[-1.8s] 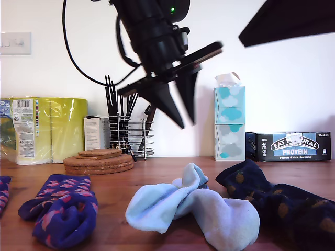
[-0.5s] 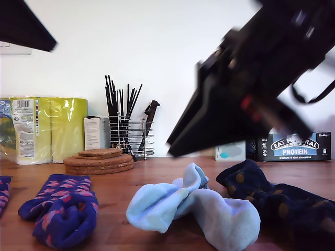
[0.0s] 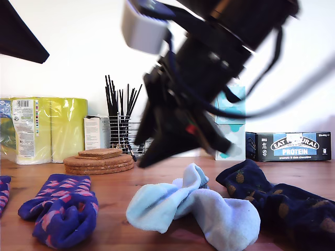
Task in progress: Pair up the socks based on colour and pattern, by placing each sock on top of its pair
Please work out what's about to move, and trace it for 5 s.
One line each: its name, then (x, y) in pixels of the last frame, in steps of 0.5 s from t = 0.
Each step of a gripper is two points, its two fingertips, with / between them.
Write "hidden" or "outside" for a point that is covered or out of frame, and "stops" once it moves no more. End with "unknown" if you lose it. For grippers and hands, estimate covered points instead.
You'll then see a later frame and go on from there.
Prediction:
light blue sock: (165, 199) (165, 199) (164, 200) (165, 190) (181, 175) (216, 187) (226, 187) (234, 187) stops
light blue sock: (220, 216) (220, 216) (220, 216) (222, 217) (228, 220) (232, 223) stops
left gripper: (42, 63)/(49, 55) (43, 62)/(50, 54) (44, 62)/(50, 54) (44, 62)/(50, 54) (44, 62)/(50, 54) (44, 61)/(51, 53) (45, 61)/(51, 53) (47, 63)/(53, 56) (51, 76)/(58, 69) (44, 92)/(49, 86) (57, 169)/(61, 165)
right gripper: (141, 167)/(136, 144) (155, 204)/(141, 183) (151, 206)/(140, 190) (144, 187)/(139, 178) (165, 161)/(155, 154) (216, 173)/(194, 169) (209, 138)/(196, 135) (191, 107)/(184, 103) (152, 79)/(148, 75) (220, 26)/(215, 20) (284, 22)/(279, 14)

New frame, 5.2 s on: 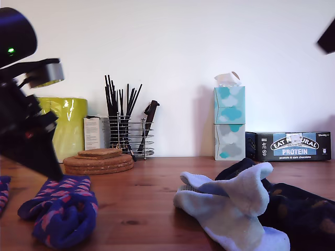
purple sock with pink pattern: (63, 210) (70, 205) (89, 201) (97, 210) (103, 217) stops
purple sock with pink pattern: (3, 193) (3, 193) (3, 193) (3, 193) (3, 193) (3, 193) (3, 193) (3, 193) (3, 193) (3, 195) (60, 133)
left gripper: (58, 181)/(63, 177) (62, 193)/(68, 187) (79, 198)/(85, 192) (94, 200)/(99, 192) (106, 201)/(110, 191) outside outside outside outside outside (84, 73)/(90, 69)

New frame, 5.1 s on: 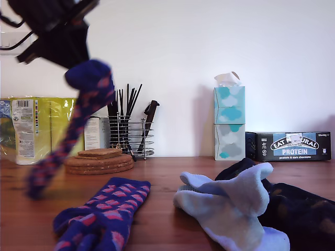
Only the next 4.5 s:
purple sock with pink pattern: (75, 118) (111, 114) (114, 116) (126, 152) (138, 188) (146, 210) stops
left gripper: (84, 73)/(90, 69) (114, 71)/(120, 66) (105, 81)/(114, 77) (114, 97)/(122, 92) (123, 112)/(130, 108) (128, 74)/(133, 70) (65, 54)/(69, 50) (6, 27)/(9, 22) outside outside

